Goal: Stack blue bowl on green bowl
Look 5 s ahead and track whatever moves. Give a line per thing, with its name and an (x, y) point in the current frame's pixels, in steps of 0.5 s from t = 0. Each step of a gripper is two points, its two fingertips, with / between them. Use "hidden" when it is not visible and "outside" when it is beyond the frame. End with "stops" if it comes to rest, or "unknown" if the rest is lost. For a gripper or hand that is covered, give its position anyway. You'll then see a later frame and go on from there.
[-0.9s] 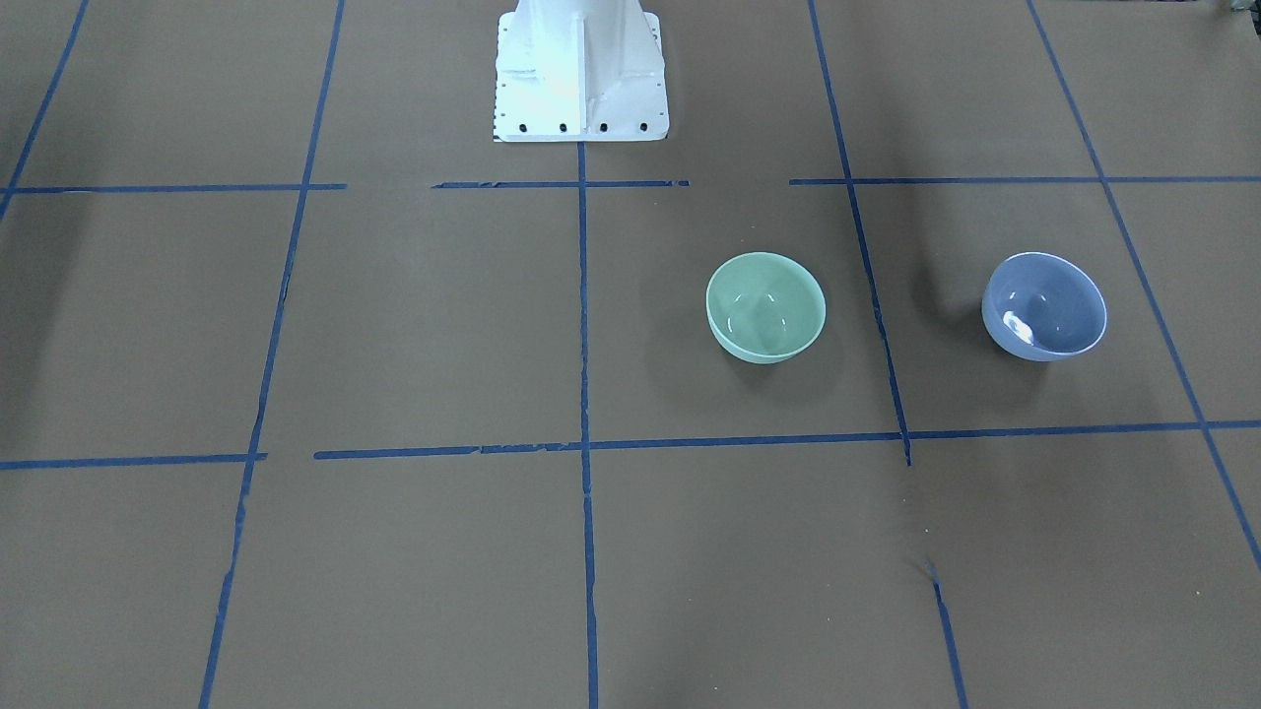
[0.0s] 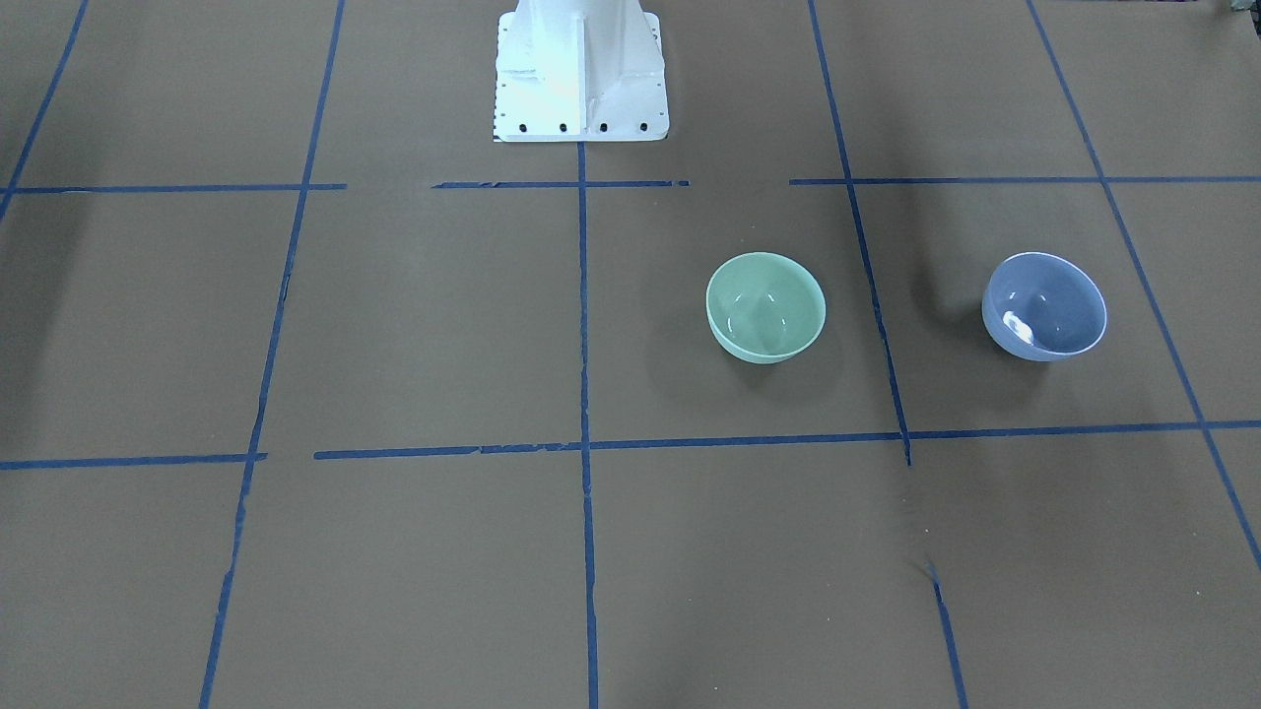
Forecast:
blue bowl: (1044, 307) (1044, 307) (1044, 307) (1044, 307) (1044, 307) (1044, 307) (1041, 308) (1024, 284) (948, 264) (833, 264) (792, 286)
robot's left gripper: outside outside outside/(1195, 273) (1182, 294)/(1118, 296) (1138, 301)/(1084, 303) (1114, 306)/(1087, 306) (1093, 302)/(1091, 302) (1077, 270)/(1075, 270) (992, 246)/(990, 246) (869, 243)/(868, 243) (826, 271)/(823, 271)

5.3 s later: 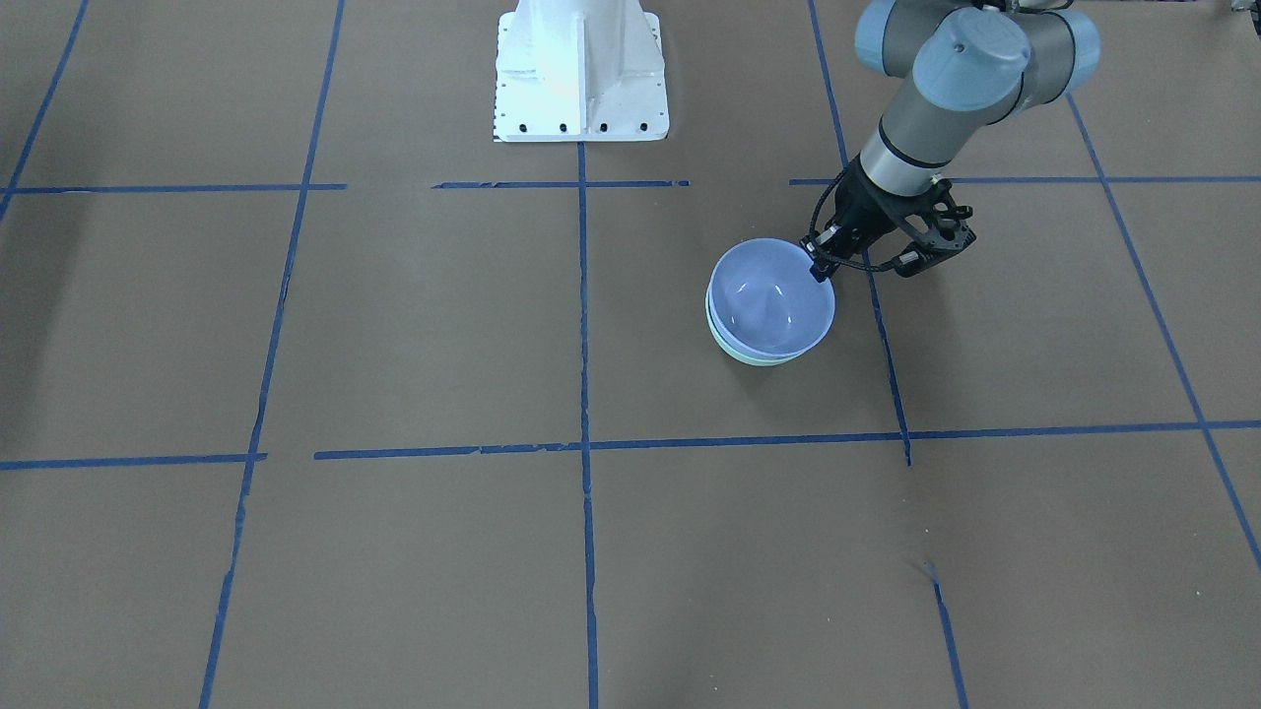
robot's left gripper: (817, 275)/(815, 276) (817, 279)/(815, 280) (831, 272)/(803, 284) (910, 264)/(850, 281) (1147, 260)/(1073, 259) outside/(1248, 220) outside outside/(1254, 198) outside/(1254, 197) outside/(1259, 195) outside/(1259, 188)

